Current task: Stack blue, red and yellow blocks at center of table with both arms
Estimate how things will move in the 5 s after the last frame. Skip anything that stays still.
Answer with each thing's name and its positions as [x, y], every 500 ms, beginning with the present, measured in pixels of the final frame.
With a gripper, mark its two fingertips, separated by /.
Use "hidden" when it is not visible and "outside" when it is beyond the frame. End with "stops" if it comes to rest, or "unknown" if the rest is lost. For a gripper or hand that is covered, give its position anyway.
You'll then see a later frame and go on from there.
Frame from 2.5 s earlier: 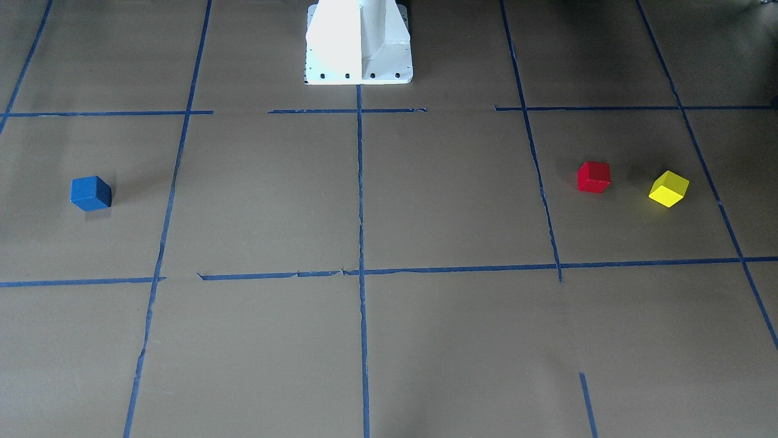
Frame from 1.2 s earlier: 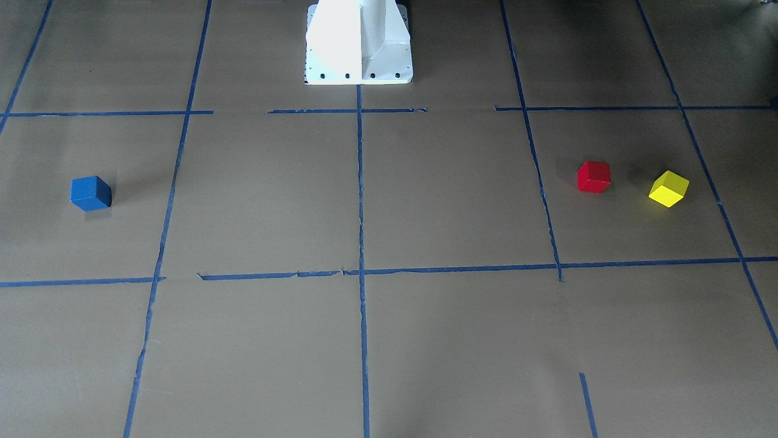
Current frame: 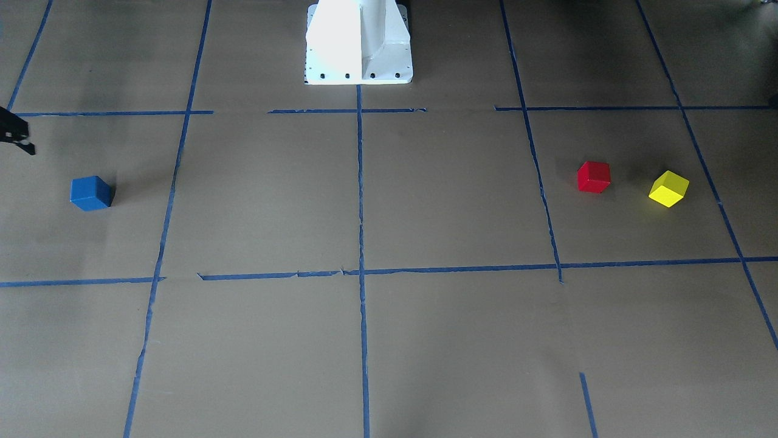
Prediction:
blue block: [91, 193] [91, 193] [91, 193] [91, 193] [91, 193] [97, 193] [115, 191] [196, 184] [256, 186] [317, 189] [358, 191]
robot's right gripper: [39, 153]/outside [101, 172]/[53, 183] [111, 179]/[63, 188] [105, 182]/[58, 189] [109, 190]/[62, 197] [110, 194]/[70, 199] [131, 193]/[104, 197] [255, 175]/[230, 181] [350, 179]/[325, 180] [365, 192]/[341, 192] [372, 199]/[348, 198]

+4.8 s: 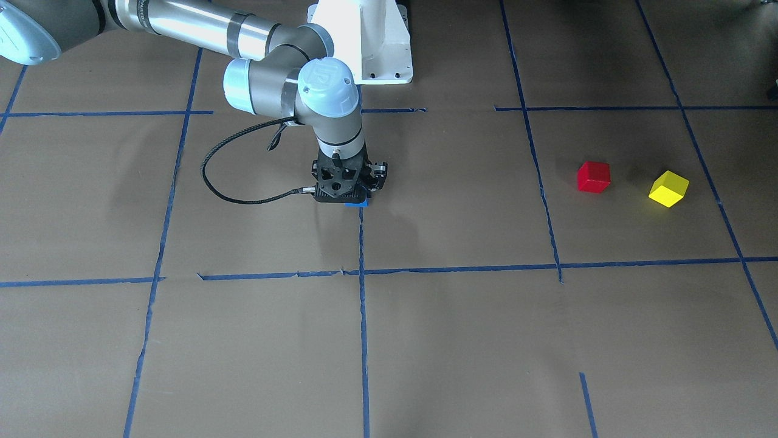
red block: [593, 178] [593, 178] [593, 178] [593, 178] [593, 178] [593, 178] [593, 178] [593, 178] [593, 178] [593, 178] [530, 168]
robot's left gripper: outside/[769, 95] outside/[767, 90] outside/[767, 90] outside/[767, 90] outside/[766, 91] [746, 124]/[704, 116] [654, 153]/[613, 144] [622, 161]/[582, 157] [618, 173]/[580, 169] [611, 179]/[577, 174] [599, 180]/[576, 176]
robot's right gripper: [371, 198]/[347, 197] [372, 198]/[347, 198] [373, 197]/[349, 198] [374, 196]/[350, 197] [382, 194]/[340, 197] [330, 174]/[284, 180] [262, 162]/[215, 171] [249, 165]/[203, 173] stops

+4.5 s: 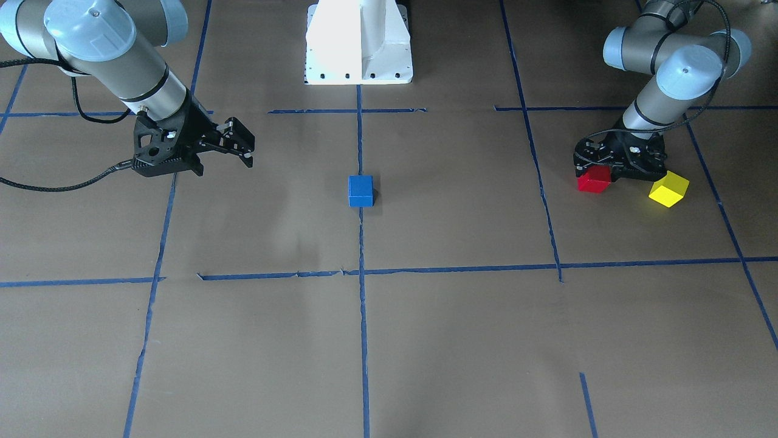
red block: [593, 178] [530, 168] [466, 159] [402, 150] [387, 159] [371, 169] [361, 175] stops
robot's left gripper: [611, 179]/[577, 174] [599, 180]/[576, 176] [535, 178]/[510, 176] [415, 150]/[389, 150] [373, 166]/[348, 168] [373, 175]/[348, 177] [371, 177]/[346, 178] [371, 178]/[346, 178] [373, 177]/[345, 178] [377, 174]/[333, 174] [409, 168]/[363, 164]
robot's right gripper: [250, 165]/[204, 173] [250, 165]/[204, 173] [246, 165]/[200, 173] [219, 173]/[172, 180] [196, 177]/[147, 184] stops

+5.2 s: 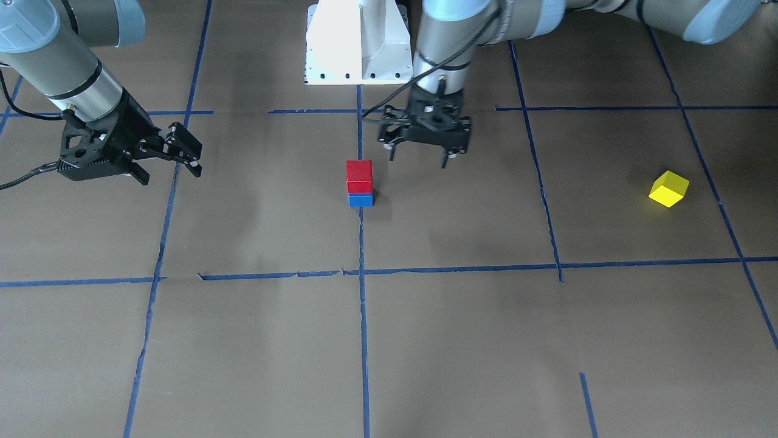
yellow block: [669, 189] [669, 189] [669, 189] [669, 189] [668, 189] [668, 189] [667, 189] [665, 190] [663, 190] [625, 185] [515, 169]
robot's left gripper: [440, 167]/[393, 160] [569, 181]/[522, 168] [693, 187]/[648, 169] [714, 193]/[671, 175] [709, 201]/[668, 184] [687, 197]/[649, 179] [679, 195]/[643, 177] [679, 194]/[644, 177] [673, 194]/[650, 183] [658, 201]/[634, 192] [539, 180]/[513, 174]

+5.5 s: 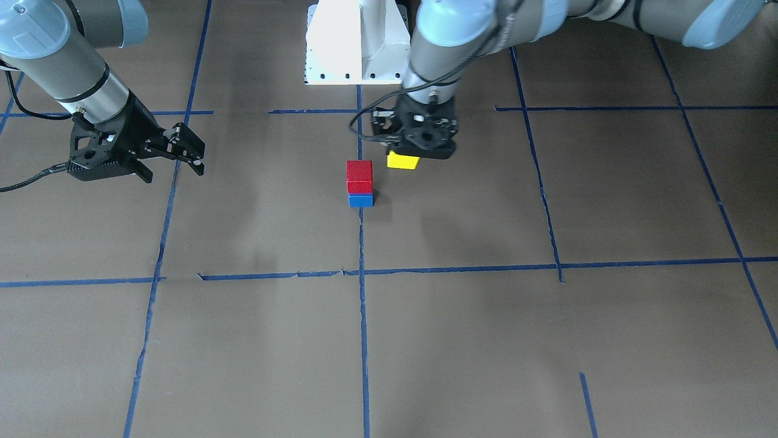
yellow block: [405, 152] [380, 161] [368, 163] [361, 162] stops
robot's left gripper: [418, 155]/[390, 152] [384, 168]/[357, 167] [375, 166]/[349, 166] stops

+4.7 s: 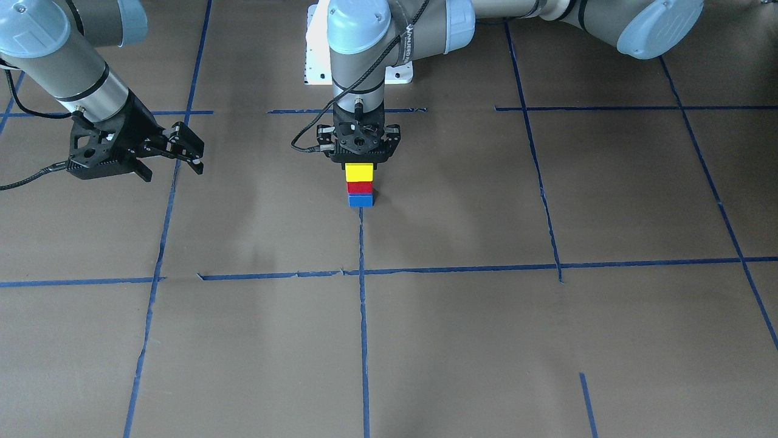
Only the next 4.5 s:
robot's left gripper: [372, 168]/[346, 168] [373, 166]/[344, 167] [376, 158]/[331, 157] [413, 153]/[364, 148] [557, 148]/[507, 135] [760, 152]/[706, 136] outside outside outside outside
robot's right gripper: [199, 171]/[151, 179] [199, 171]/[151, 178] [199, 172]/[151, 179] [187, 173]/[139, 180] [97, 172]/[45, 183] outside outside outside outside outside

